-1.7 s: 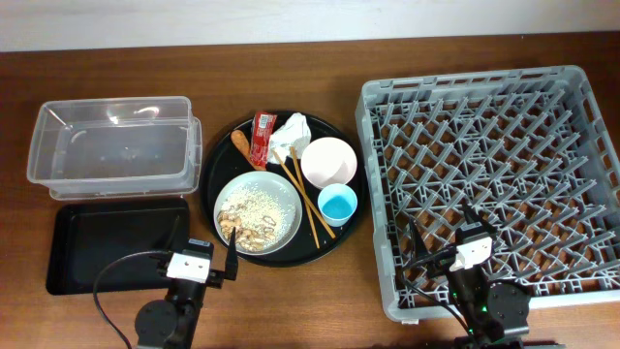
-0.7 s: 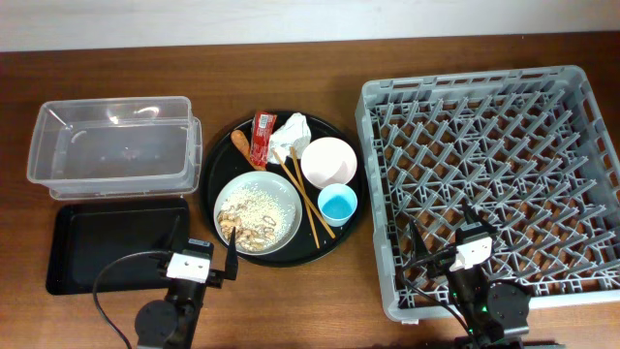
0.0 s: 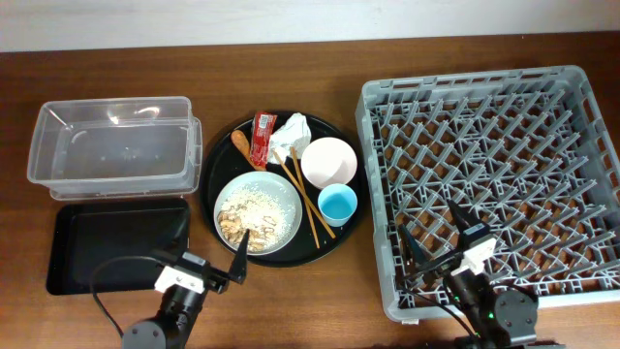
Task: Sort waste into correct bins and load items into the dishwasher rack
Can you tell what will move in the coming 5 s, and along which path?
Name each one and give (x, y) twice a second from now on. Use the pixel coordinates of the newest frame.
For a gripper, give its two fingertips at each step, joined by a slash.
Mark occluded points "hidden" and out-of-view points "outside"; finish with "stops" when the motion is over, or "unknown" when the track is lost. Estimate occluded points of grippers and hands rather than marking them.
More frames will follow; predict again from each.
light blue cup: (337, 205) (337, 205) (337, 205) (335, 200) (326, 176) (327, 145) (330, 146) (435, 160) (488, 200) (521, 245) (525, 244)
robot's left gripper: (192, 207)/(247, 229) (198, 164)/(250, 180) (285, 172)/(318, 185) (320, 193)/(330, 197) (304, 161)/(304, 161) (314, 141)/(314, 141) (322, 146)/(322, 146) (305, 152)/(325, 149) (284, 154)/(315, 154) (282, 156)/(314, 156) (286, 158)/(317, 163)
robot's right gripper: (403, 227)/(448, 204) (411, 202)/(458, 190) (406, 183)/(451, 190) (415, 189)/(462, 201) (409, 189)/(456, 197) (362, 181)/(373, 150) (336, 177)/(346, 151) (403, 177)/(425, 171) (523, 226)/(550, 247) (491, 218)/(532, 247) (412, 187)/(444, 187)

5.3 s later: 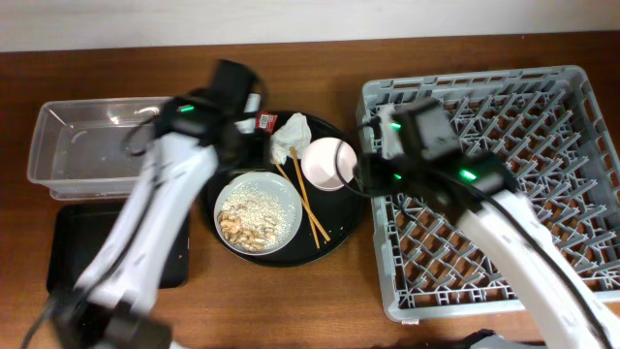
pale pink bowl: (328, 163) (330, 163) (325, 163) (320, 164) (318, 162) (366, 150) (488, 124) (459, 120) (445, 146) (445, 152) (445, 152)
robot's left gripper: (235, 162)/(268, 161) (164, 178)/(224, 169) stops
robot's right gripper: (354, 170)/(377, 167) (338, 165)/(352, 165) (328, 174)/(346, 173) (330, 180)/(348, 186) (333, 171)/(338, 173) (388, 139)/(388, 139) (522, 124)/(522, 124) (466, 128)/(466, 128) (405, 136)/(444, 130) (310, 215)/(320, 212) (313, 224)/(317, 222)

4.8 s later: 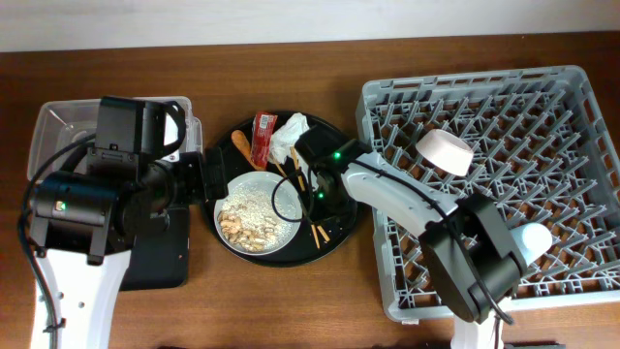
wooden chopstick: (300, 197) (314, 174) (366, 162) (387, 158) stops
wooden chopstick: (305, 198) (313, 196) (312, 196) (312, 196) (321, 187) (365, 152) (388, 160) stops
crumpled white napkin: (290, 138) (300, 136) stops
robot's left gripper: (163, 178)/(223, 170) (163, 178)/(223, 170) (163, 178)/(223, 170) (163, 178)/(223, 170) (163, 178)/(223, 170) (163, 178)/(223, 170) (163, 178)/(223, 170) (163, 178)/(223, 170) (163, 178)/(223, 170) (163, 178)/(223, 170) (244, 118)/(282, 116)
robot's right gripper: (310, 217)/(320, 213) (325, 204)/(326, 204) (386, 167)/(387, 167) (318, 196)/(333, 193) (314, 207)/(315, 207) (391, 162)/(391, 162) (372, 153)/(409, 151) (433, 219)/(496, 199) (431, 219)/(481, 214) (426, 214)/(474, 208) (426, 214)/(474, 208)

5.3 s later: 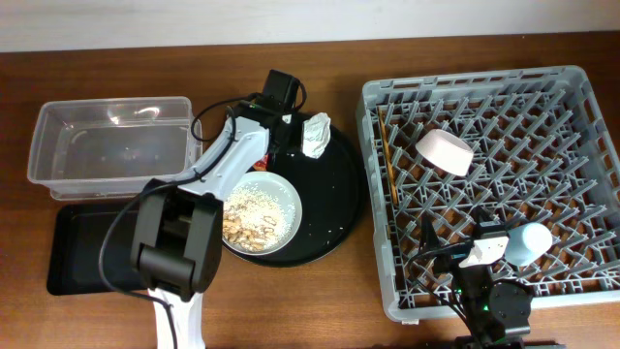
red wrapper: (262, 142) (263, 143) (263, 143) (263, 143) (253, 133) (172, 152) (142, 160) (141, 160) (141, 160) (136, 160) (135, 159)
crumpled white napkin: (303, 136) (303, 136) (303, 136) (303, 136) (302, 136) (302, 136) (302, 136) (300, 141) (179, 118) hidden (165, 149)
robot's left gripper: (274, 138)/(300, 139) (265, 143)/(265, 143) (256, 114)/(272, 114) (264, 138)/(274, 137) (264, 120)/(264, 120) (147, 119)/(152, 116) (276, 115)/(303, 121) (304, 146)/(304, 146) (165, 113)/(173, 111) (224, 143)/(254, 139) (241, 157)/(257, 152)

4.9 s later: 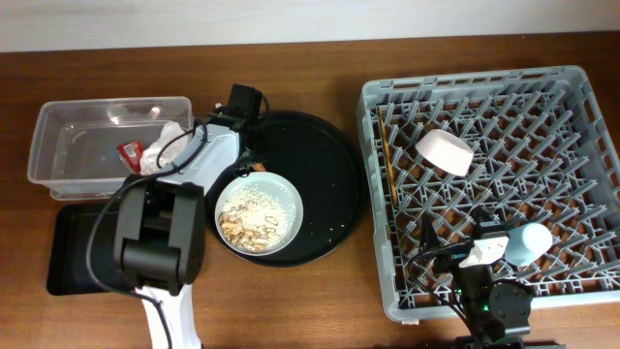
orange carrot: (248, 152) (229, 140) (193, 202) (157, 264) hidden (150, 276) stops
grey plate: (259, 213) (257, 213) (257, 213) (257, 213) (257, 213) (254, 209) (204, 212) (171, 213) (155, 213) (168, 190) (224, 132)
rice and food scraps: (252, 220) (251, 220) (251, 220) (251, 220) (251, 220) (246, 212) (206, 221) (174, 233) (153, 242) (140, 248) (140, 247)
robot's left gripper: (238, 160)/(259, 154) (227, 137)/(234, 135) (138, 215)/(146, 211) (136, 260)/(153, 235) (277, 198)/(299, 201) (296, 224)/(296, 224) (272, 205)/(272, 205) (203, 192)/(203, 192) (168, 201)/(168, 201) (124, 205)/(124, 205) (158, 189)/(158, 189)

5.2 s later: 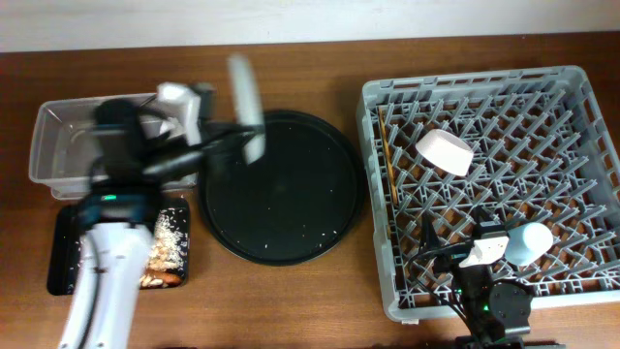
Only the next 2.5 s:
grey plate: (246, 109) (327, 127) (375, 138) stops
robot's left gripper: (247, 133)/(247, 133) (389, 131)/(390, 131) (275, 159)/(324, 168) (138, 189)/(207, 189) (170, 218)/(225, 224) (174, 220)/(227, 226)

